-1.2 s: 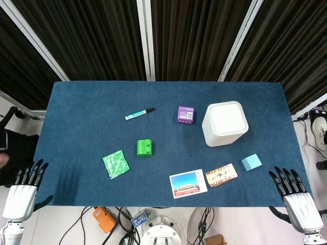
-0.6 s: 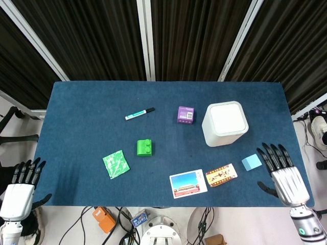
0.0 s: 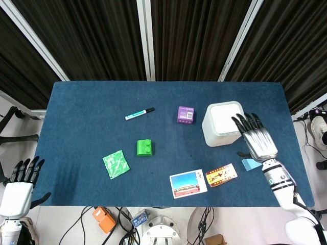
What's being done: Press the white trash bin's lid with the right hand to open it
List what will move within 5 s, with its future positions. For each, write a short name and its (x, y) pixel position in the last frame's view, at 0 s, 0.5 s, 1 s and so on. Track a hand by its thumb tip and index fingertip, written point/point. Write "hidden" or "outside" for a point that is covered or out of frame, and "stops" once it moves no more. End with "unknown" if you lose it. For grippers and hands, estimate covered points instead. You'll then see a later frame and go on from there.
light blue cube: (251, 162) (251, 162) (251, 162) (251, 162) (251, 162) (251, 162) (252, 163) (254, 159) (252, 133) (222, 125) (220, 130)
right robot hand: (237, 153)/(231, 117) (232, 153)/(225, 118) (232, 155)/(225, 122) (236, 152)/(231, 117) (249, 162)/(246, 128) (253, 177)/(245, 146) (251, 175)/(245, 149) (252, 168)/(250, 150) (248, 143)/(249, 124) (235, 135)/(233, 103) (260, 167)/(263, 133)

